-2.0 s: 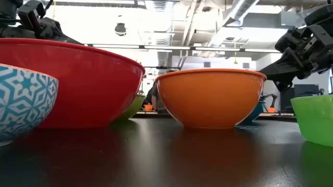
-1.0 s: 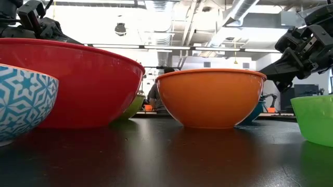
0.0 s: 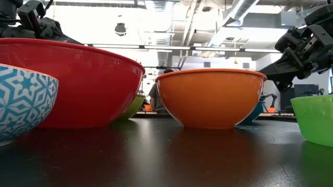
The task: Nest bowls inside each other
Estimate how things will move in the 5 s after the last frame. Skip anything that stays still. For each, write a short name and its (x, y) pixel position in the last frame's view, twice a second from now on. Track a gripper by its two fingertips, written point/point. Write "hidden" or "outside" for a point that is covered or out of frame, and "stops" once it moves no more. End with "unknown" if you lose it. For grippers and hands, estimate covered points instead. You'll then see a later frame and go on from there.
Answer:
orange bowl: (211, 98) (211, 98) (211, 98) (211, 98) (211, 98) (209, 98) (190, 74) (165, 35) hidden hidden hidden
left gripper: (87, 49)/(85, 48) (87, 49)/(85, 48) (86, 44)/(86, 42) (85, 40)/(87, 37) (86, 42)/(89, 39) (87, 51)/(93, 48) (82, 56)/(92, 52) (79, 58)/(90, 52) (80, 57)/(89, 52) (80, 56)/(88, 52) (80, 55)/(86, 51)
right gripper: (254, 74)/(255, 76) (254, 74)/(255, 76) (245, 71)/(247, 74) (235, 68)/(239, 72) (228, 75)/(234, 79) (227, 88)/(232, 90) (214, 67)/(216, 69) (172, 44)/(177, 46) (130, 64)/(138, 68) (110, 79)/(121, 84) (123, 86)/(133, 90)

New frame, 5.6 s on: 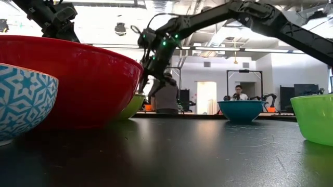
olive green bowl: (119, 106) (118, 80) (117, 54) (116, 28) hidden hidden hidden hidden hidden hidden hidden
teal bowl: (241, 111) (241, 111) (241, 111) (241, 111) (241, 111) (241, 111) (241, 111) (241, 111) (241, 111) (235, 104) (220, 85)
right gripper: (139, 94)/(149, 97) (140, 72)/(148, 75) (142, 51)/(146, 53) (143, 30)/(145, 31) (135, 39)/(140, 42) (128, 48)/(135, 53) (120, 58)/(131, 64) (182, 45)/(191, 51) (234, 78)/(243, 78) (245, 91)/(253, 91) (232, 76)/(237, 76)

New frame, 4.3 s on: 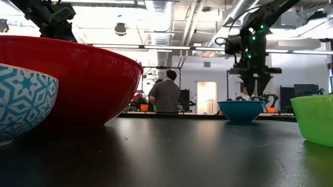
teal bowl: (241, 111) (226, 93) (210, 74) (158, 58) (81, 43) hidden hidden hidden hidden hidden hidden
right gripper: (250, 97)/(260, 97) (237, 82)/(244, 82) (224, 67)/(228, 68) (180, 57)/(183, 58) (116, 51)/(119, 52) (115, 65)/(118, 66) (107, 66)/(118, 73) (135, 25)/(150, 33) (119, 8)/(146, 27) (48, 47)/(92, 75) (30, 91)/(57, 107)

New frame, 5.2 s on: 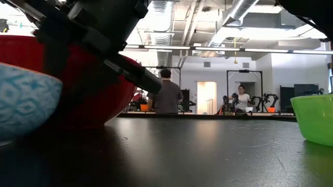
blue and white patterned bowl: (22, 103) (74, 32) (85, 19) (78, 39) hidden hidden hidden hidden hidden hidden hidden
translucent lime green bowl: (320, 120) (320, 120) (320, 120) (320, 120) (320, 120) (320, 120) (320, 120) (320, 120) (321, 114) (313, 107) (245, 91)
right gripper: (48, 104)/(54, 108) (123, 59)/(129, 63) (108, 41)/(111, 44) (103, 62)/(106, 65) (94, 78)/(99, 81) (95, 71)/(109, 78) (135, 45)/(149, 53) (267, 10)/(279, 18) (332, 103)/(332, 107) (332, 107)/(332, 110) (268, 90)/(269, 92)

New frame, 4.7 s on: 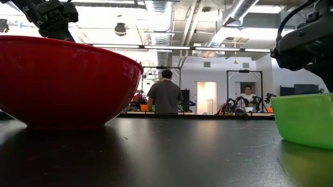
translucent lime green bowl: (311, 121) (202, 71) (93, 22) hidden hidden hidden hidden hidden hidden hidden hidden
left gripper: (75, 52)/(79, 49) (74, 52)/(79, 49) (74, 52)/(78, 49) (73, 52)/(78, 49) (73, 52)/(78, 49) (72, 53)/(79, 48) (73, 33)/(74, 24) (80, 26)/(77, 16) (81, 40)/(78, 35) (78, 49)/(76, 48) (77, 55)/(75, 54)
right gripper: (332, 112)/(332, 114) (225, 75)/(226, 78) (116, 38)/(119, 41) (108, 65)/(111, 67) (105, 68)/(116, 75) (112, 46)/(126, 57) outside (182, 1)/(183, 8) (205, 11)/(206, 15) (231, 34)/(232, 36) (249, 60)/(250, 63)

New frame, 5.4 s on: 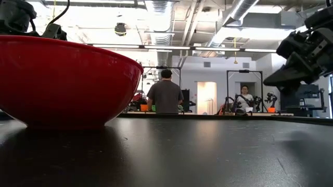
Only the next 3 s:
right gripper: (263, 82)/(264, 84) (266, 89)/(267, 91) stops

